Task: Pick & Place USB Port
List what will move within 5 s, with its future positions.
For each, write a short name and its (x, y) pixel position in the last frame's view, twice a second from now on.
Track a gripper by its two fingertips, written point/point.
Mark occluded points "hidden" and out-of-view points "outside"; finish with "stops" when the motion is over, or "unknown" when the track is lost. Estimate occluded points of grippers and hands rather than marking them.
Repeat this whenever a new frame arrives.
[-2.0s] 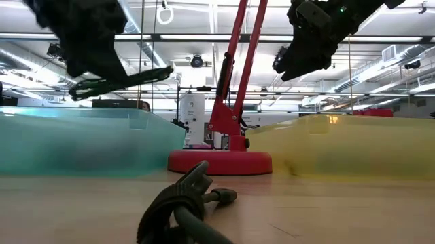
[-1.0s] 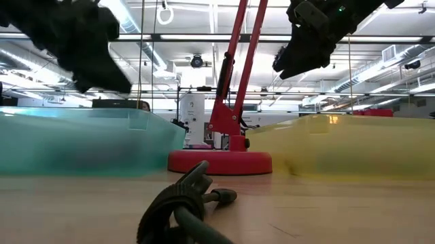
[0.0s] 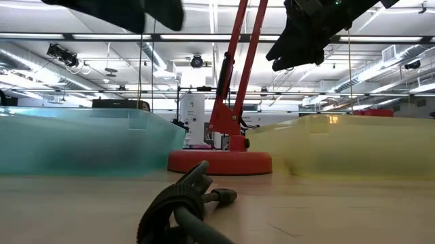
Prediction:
black bundled USB cable: (185, 209) (185, 209) (186, 210) (227, 213) (250, 142) (233, 79) (209, 55) (193, 38) (212, 46) (232, 55) (247, 65)
robot's left gripper: (178, 27)/(144, 28) (200, 102)/(158, 108) (214, 168)/(174, 180) (196, 204)/(166, 212) (182, 146)/(181, 146) (173, 10)/(173, 10) (163, 26)/(162, 26) (185, 45)/(185, 45) (220, 42)/(220, 42) (244, 47)/(244, 46) (240, 54)/(242, 53)
robot's right gripper: (268, 59)/(274, 69) (268, 59)/(274, 69) (266, 66)/(272, 75) (264, 64)/(269, 74) (264, 65)/(269, 74) (266, 71)/(271, 78) (264, 68)/(269, 75) (247, 46)/(253, 54) (238, 26)/(243, 38) (242, 41)/(244, 46) (247, 54)/(247, 54)

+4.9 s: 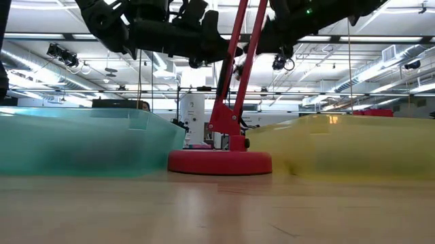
black bundled USB cable: (242, 62) (286, 85) (313, 97) hidden (300, 140) stops
robot's left gripper: (241, 53)/(242, 53) (230, 74)/(232, 73) (183, 87)/(184, 88) (156, 87)/(155, 86) (152, 85)/(152, 84) (133, 79)/(132, 79) (125, 43)/(124, 42) (128, 48)/(127, 47) (127, 50)/(127, 50) (115, 17)/(114, 16) (105, 2)/(104, 0)
robot's right gripper: (244, 50)/(245, 51) (278, 73)/(279, 74) (310, 80)/(310, 81) (309, 104)/(310, 112) (294, 81)/(300, 89) (302, 71)/(305, 77) (324, 29)/(320, 42) (320, 58)/(322, 67) (321, 60)/(323, 70) (340, 25)/(340, 41) (352, 15)/(351, 32)

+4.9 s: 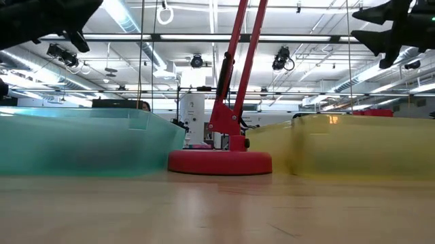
robot's left gripper: outside (106, 3)/(105, 1) (107, 5)/(106, 3) (108, 7)/(108, 6) (111, 14)/(111, 12) (111, 14)/(111, 12) (112, 15)/(112, 14) (97, 20)/(95, 19) (90, 15)/(88, 14) stops
robot's right gripper: (353, 14)/(351, 31) (349, 22)/(351, 38) (348, 24)/(350, 39) (338, 36)/(339, 43) (340, 57)/(334, 61) stops

